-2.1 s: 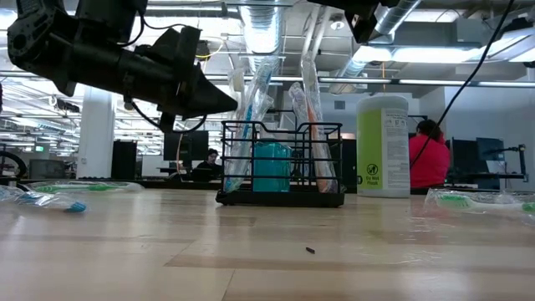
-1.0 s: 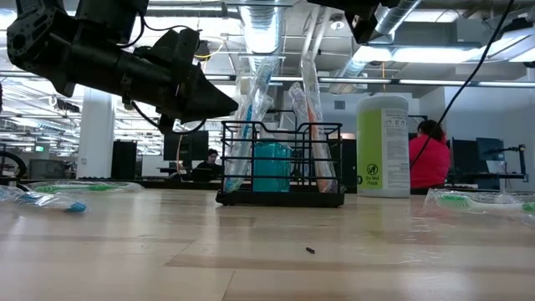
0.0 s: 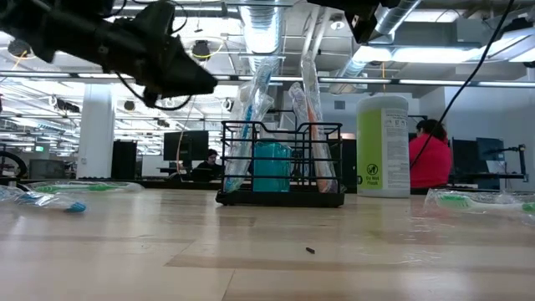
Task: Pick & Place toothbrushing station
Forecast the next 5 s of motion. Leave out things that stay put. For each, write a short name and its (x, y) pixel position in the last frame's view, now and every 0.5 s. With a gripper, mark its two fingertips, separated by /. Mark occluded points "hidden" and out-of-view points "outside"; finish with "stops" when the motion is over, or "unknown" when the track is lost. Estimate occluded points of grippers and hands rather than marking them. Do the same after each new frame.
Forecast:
wrapped green toothbrush: (85, 187) (85, 187) (85, 187) (85, 187) (85, 187) (84, 188) (83, 188) (91, 184) (124, 149) (151, 112) (168, 72)
robot's left gripper: (213, 89)/(216, 83) (166, 135)/(171, 133) (139, 162)/(145, 161) (122, 171)/(129, 170) (115, 171)/(124, 172) (107, 183)/(116, 184) (108, 187)/(109, 187) (119, 177)/(119, 177) (141, 142)/(141, 142) (170, 100)/(170, 100) (185, 53)/(185, 53)
robot's right gripper: outside outside (310, 2)/(310, 2) (309, 10)/(309, 10) (307, 17)/(307, 17) (297, 24)/(297, 24) (298, 24)/(298, 24) (298, 24)/(298, 24) (297, 23)/(297, 23) (295, 19)/(295, 19) outside

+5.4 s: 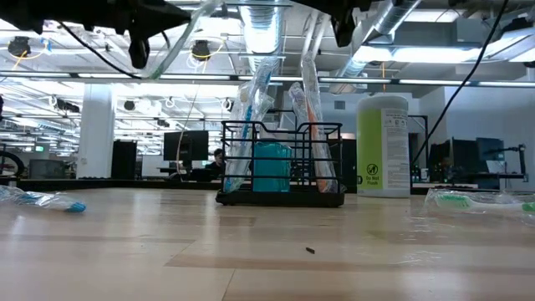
wrapped green toothbrush: (182, 40) (194, 30) (201, 16) (213, 10) (239, 11) (265, 14) (273, 15) (283, 19) (311, 28) (329, 52) (334, 74)
robot's left gripper: (191, 17)/(191, 17) outside outside outside outside outside outside outside outside stops
robot's right gripper: outside outside outside outside outside outside outside outside outside (325, 16)/(325, 16) (330, 40)/(330, 40)

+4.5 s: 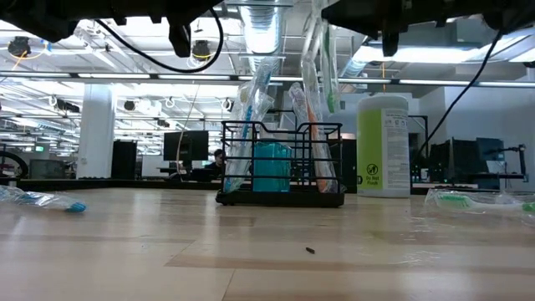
wrapped green toothbrush: (329, 52) (334, 74) (335, 81) (326, 97) (322, 108) (321, 117) (320, 125) (319, 131) (320, 131) stops
robot's right gripper: (325, 16)/(325, 16) (330, 40)/(330, 40) (336, 43)/(336, 43) (323, 59)/(323, 59) (321, 71)/(321, 71) (321, 83)/(321, 83) (318, 98)/(318, 98) (314, 107)/(317, 112) (314, 101)/(318, 109) (313, 102)/(317, 109) (333, 70)/(336, 79)

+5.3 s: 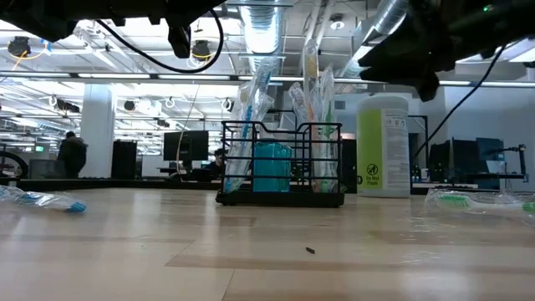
wrapped green toothbrush: (508, 205) (508, 205) (508, 205) (509, 205) (512, 206) (505, 202) (476, 181) (441, 156) (425, 118) (385, 87) (378, 72)
wrapped purple toothbrush: hidden hidden hidden hidden hidden (530, 212) (512, 214) (490, 216) (483, 216) stops
robot's right gripper: (358, 63)/(360, 74) (400, 111)/(403, 123) (444, 167)/(448, 176) (459, 182)/(462, 189) (462, 192)/(465, 198) (459, 200)/(459, 201) (430, 183)/(430, 183) (363, 126)/(363, 126) (358, 73)/(358, 73) (355, 47)/(355, 47) (363, 30)/(363, 30)

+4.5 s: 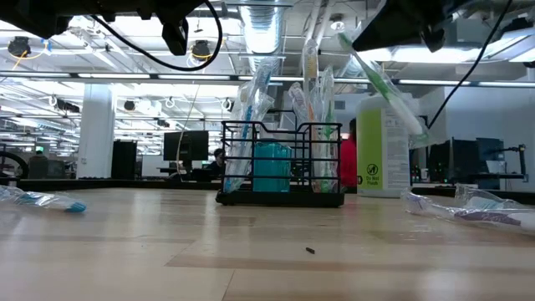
wrapped green toothbrush: (385, 87) (378, 72) (359, 63) (350, 73) (341, 72) (324, 83) (316, 103) (329, 110) (324, 124) (322, 131) (323, 131)
robot's right gripper: (355, 47)/(355, 47) (363, 30)/(363, 30) (356, 23)/(356, 23) (345, 34)/(345, 34) (338, 28)/(338, 28) (321, 29)/(321, 29) (311, 49)/(311, 49) (340, 59)/(340, 59) (328, 77)/(328, 77) (323, 95)/(323, 96) (328, 90)/(328, 90)

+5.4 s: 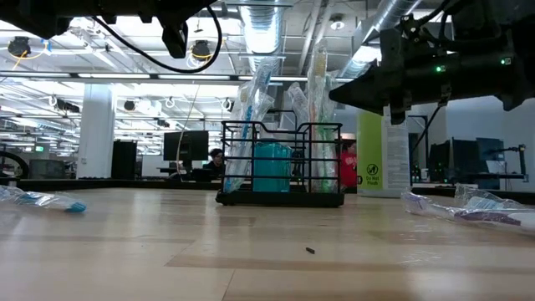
robot's right gripper: (331, 97)/(331, 97) (331, 94)/(331, 95) (330, 91)/(333, 96) (331, 87)/(335, 90) (355, 68)/(359, 73) (392, 83)/(393, 91) (426, 129)/(426, 138) (430, 165)/(434, 177) (426, 186)/(431, 196) (424, 208)/(427, 214) (417, 202)/(417, 202)

